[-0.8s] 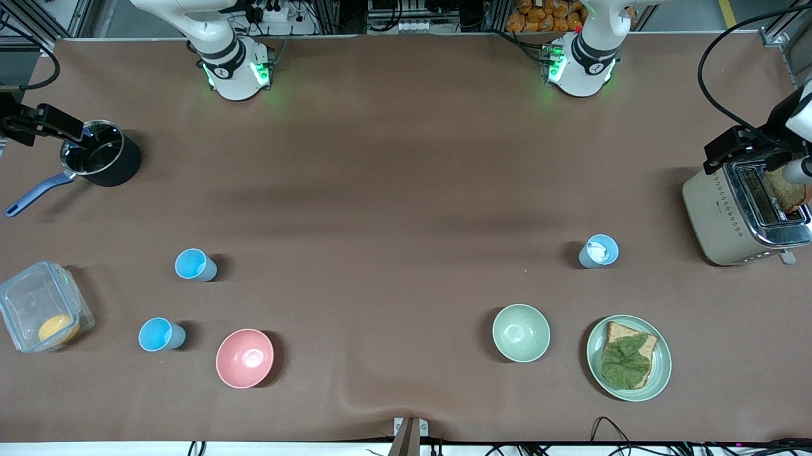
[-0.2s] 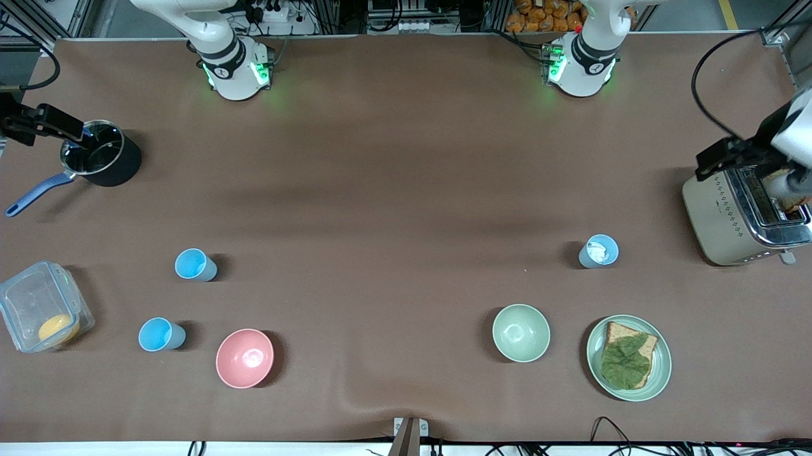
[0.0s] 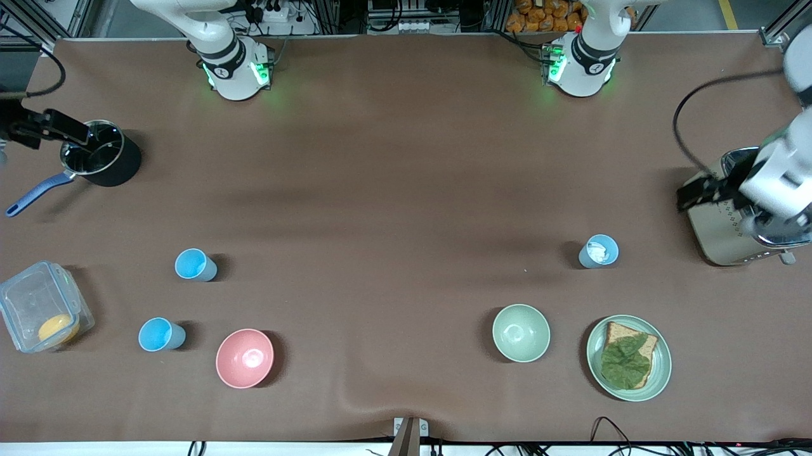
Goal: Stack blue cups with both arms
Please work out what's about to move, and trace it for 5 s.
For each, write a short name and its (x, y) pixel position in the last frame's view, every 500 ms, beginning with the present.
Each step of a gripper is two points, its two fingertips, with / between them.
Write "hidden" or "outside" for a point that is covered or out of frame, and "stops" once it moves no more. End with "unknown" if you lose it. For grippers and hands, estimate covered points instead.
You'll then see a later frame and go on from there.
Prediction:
blue cup: (195, 265) (195, 265) (195, 265) (195, 265) (195, 265) (195, 265) (191, 263) (190, 252) (219, 237) (304, 236) (383, 223)
blue cup with white contents: (599, 251) (599, 251) (599, 251) (593, 252) (586, 253) (519, 246) (445, 236) (408, 231) stops
robot's left gripper: (680, 210)/(731, 207) (630, 249)/(671, 248) (607, 254)/(643, 253) (601, 252)/(633, 251) (603, 254)/(611, 254) (541, 252)/(542, 252) (437, 227)/(438, 227) (415, 229)/(418, 228) (422, 241)/(450, 233) (537, 244)/(576, 226) (671, 235)/(717, 224)
robot's right gripper: (43, 145)/(94, 148) (97, 206)/(139, 209) (128, 238)/(162, 245) (145, 252)/(177, 261) (160, 254)/(190, 264) (180, 255)/(197, 263) (187, 260)/(189, 261) (170, 246)/(171, 247) (208, 233)/(210, 234) (299, 230)/(300, 231) (379, 216)/(380, 217)

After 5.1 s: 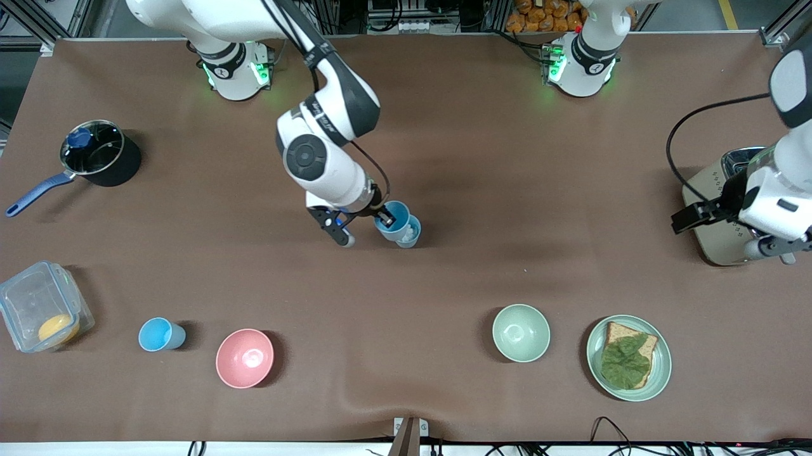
robot's left gripper: (676, 231)/(723, 219) (688, 215)/(740, 207) (702, 197)/(757, 190) (689, 179)/(743, 174) (704, 174)/(757, 166) (718, 166)/(772, 158) (715, 156)/(768, 148) (718, 150)/(772, 141) (714, 154)/(767, 145) (714, 156)/(767, 147) (716, 160)/(769, 152)
robot's right gripper: (384, 214)/(385, 216) (394, 216)/(395, 217) (391, 212)/(401, 223) (335, 213)/(363, 234) (247, 216)/(281, 228) (172, 204)/(213, 204) (117, 188)/(160, 185) (88, 174)/(136, 170) (69, 167)/(117, 163) (63, 165)/(113, 161) (61, 163)/(110, 160)

